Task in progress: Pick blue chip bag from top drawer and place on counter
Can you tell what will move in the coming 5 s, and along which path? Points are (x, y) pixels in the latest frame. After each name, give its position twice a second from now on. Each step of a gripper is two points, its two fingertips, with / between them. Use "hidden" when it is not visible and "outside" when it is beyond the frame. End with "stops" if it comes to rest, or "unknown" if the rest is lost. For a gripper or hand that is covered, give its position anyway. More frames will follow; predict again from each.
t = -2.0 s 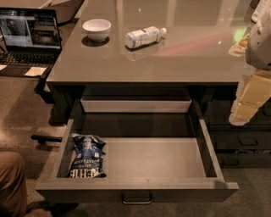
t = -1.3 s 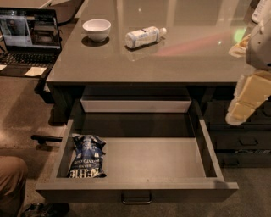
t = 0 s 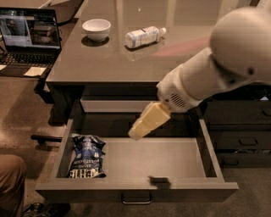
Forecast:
robot gripper: (133, 135)/(158, 86) (112, 142)/(137, 98) (97, 153)/(120, 111) (76, 159)/(97, 118) (75, 159)/(96, 118) (77, 155)/(98, 118) (80, 155)/(99, 122) (75, 161)/(95, 128) (74, 165)/(92, 134) (76, 165)/(88, 141) (79, 162)/(86, 148)

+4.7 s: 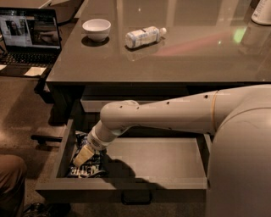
blue chip bag: (88, 157) (87, 156) (94, 152) (105, 146) (117, 135) (127, 120) (135, 105) (136, 86) (138, 69) (139, 65) (139, 62)
robot gripper: (77, 164)/(87, 145) (80, 161)/(86, 150) (89, 156)/(93, 147) (100, 150)/(105, 142) (112, 138)/(116, 130) (122, 123)/(126, 115) (130, 108)/(134, 101) (132, 89)/(135, 81) (134, 70)/(137, 63) (135, 65)/(138, 58) (135, 62)/(138, 55)

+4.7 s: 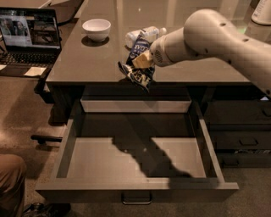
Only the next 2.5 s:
blue chip bag: (139, 64) (139, 62) (139, 60) (140, 58) (142, 58) (144, 57)
robot gripper: (135, 64)/(138, 57) (135, 61)/(138, 54) (135, 59)/(138, 52) (136, 56)/(139, 50) (138, 54)/(142, 49) (141, 53)/(145, 47)

